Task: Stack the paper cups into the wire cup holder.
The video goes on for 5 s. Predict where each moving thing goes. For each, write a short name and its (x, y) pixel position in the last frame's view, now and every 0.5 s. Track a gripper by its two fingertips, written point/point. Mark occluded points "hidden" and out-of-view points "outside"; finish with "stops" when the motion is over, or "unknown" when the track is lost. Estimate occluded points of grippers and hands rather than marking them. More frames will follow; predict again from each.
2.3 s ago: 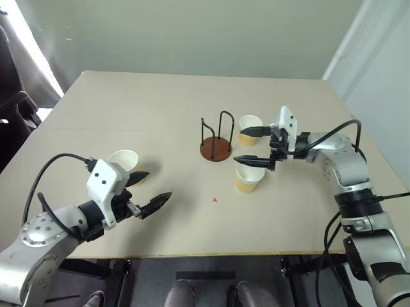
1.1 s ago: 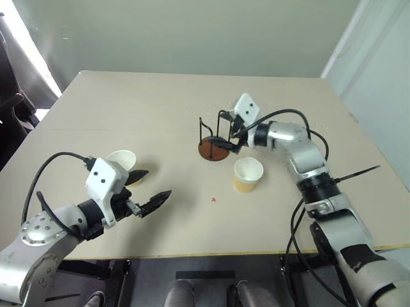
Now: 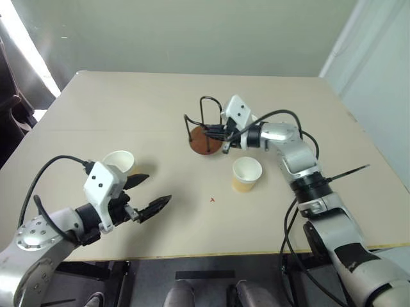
wire cup holder with wooden base: (204, 128) (204, 169) (204, 189) (205, 193) (205, 193) (204, 194) (204, 194) (204, 194) (201, 195) stops
tan paper cup: (247, 175) (245, 174) (244, 174) (244, 174) (244, 174) (243, 175) (243, 175) (244, 156) (220, 149) (203, 159) (201, 191)
tan paper cup: (246, 130) (244, 129) (243, 129) (243, 129) (243, 129) (242, 130) (242, 130) (241, 130) stops
tan paper cup: (122, 169) (119, 170) (119, 170) (119, 170) (118, 170) (118, 171) (118, 172) (116, 172) (113, 173) stops
left gripper: (149, 175)/(172, 196) (152, 207)/(165, 237) (153, 210)/(164, 241) (152, 198)/(165, 229) (145, 190)/(159, 222) (139, 179)/(156, 210) (135, 169)/(153, 201) (134, 169)/(152, 200) (130, 173)/(149, 204) (131, 178)/(149, 209) (133, 175)/(151, 207)
right gripper: (204, 127)/(204, 132) (213, 168)/(212, 175) (216, 191)/(217, 197) (218, 179)/(229, 203) (233, 160)/(247, 194) (238, 165)/(248, 195) (243, 172)/(249, 192) (248, 161)/(247, 169) (229, 153)/(226, 164) (212, 163)/(211, 173) (202, 169)/(214, 189)

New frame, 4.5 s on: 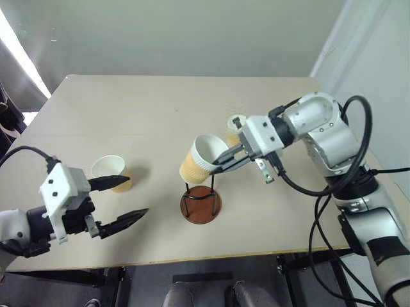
tan paper cup: (203, 159) (201, 191) (199, 194) (196, 196) stops
tan paper cup: (238, 130) (238, 130) (237, 129) (234, 129) (233, 129) (234, 130) (227, 141) (220, 151) (211, 161) (202, 168) (201, 179)
left gripper: (131, 178)/(149, 209) (133, 175)/(151, 207) (115, 148)/(140, 176) (101, 134)/(132, 153) (124, 137)/(151, 157) (126, 141)/(153, 162) (127, 156)/(149, 182) (128, 170)/(145, 202) (130, 183)/(142, 218) stops
right gripper: (212, 163)/(211, 173) (202, 169)/(214, 189) (214, 133)/(216, 157) (226, 106)/(220, 132) (226, 117)/(223, 139) (229, 130)/(229, 139) (229, 141)/(227, 151) (228, 151)/(225, 163) (224, 161)/(219, 174) (214, 169)/(210, 181) (202, 174)/(211, 193)

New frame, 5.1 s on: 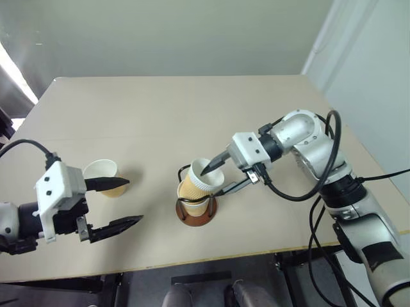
tan paper cup: (194, 198) (196, 197) (199, 197) (198, 197) (198, 197) (198, 197) (197, 198) (199, 199) stops
tan paper cup: (201, 181) (196, 190) (199, 192) (198, 192) (197, 193) (197, 193) (196, 194) (199, 195) stops
tan paper cup: (106, 178) (108, 177) (111, 176) (109, 177) (114, 171) (121, 162) (165, 142) (192, 146) (194, 160) (196, 174) (200, 188)
left gripper: (130, 182)/(143, 216) (118, 173)/(134, 206) (95, 162)/(112, 194) (95, 169)/(106, 202) (107, 169)/(114, 193) (120, 166)/(124, 173) (157, 145)/(161, 153) (181, 148)/(185, 157) (184, 161)/(186, 171) (186, 175)/(187, 184) (181, 162)/(172, 190)
right gripper: (200, 175)/(212, 196) (206, 140)/(222, 177) (245, 112)/(257, 153) (256, 116)/(266, 154) (257, 117)/(265, 154) (255, 118)/(262, 155) (268, 115)/(272, 152) (280, 117)/(283, 156) (282, 118)/(282, 158) (283, 120)/(282, 159) (276, 129)/(277, 166)

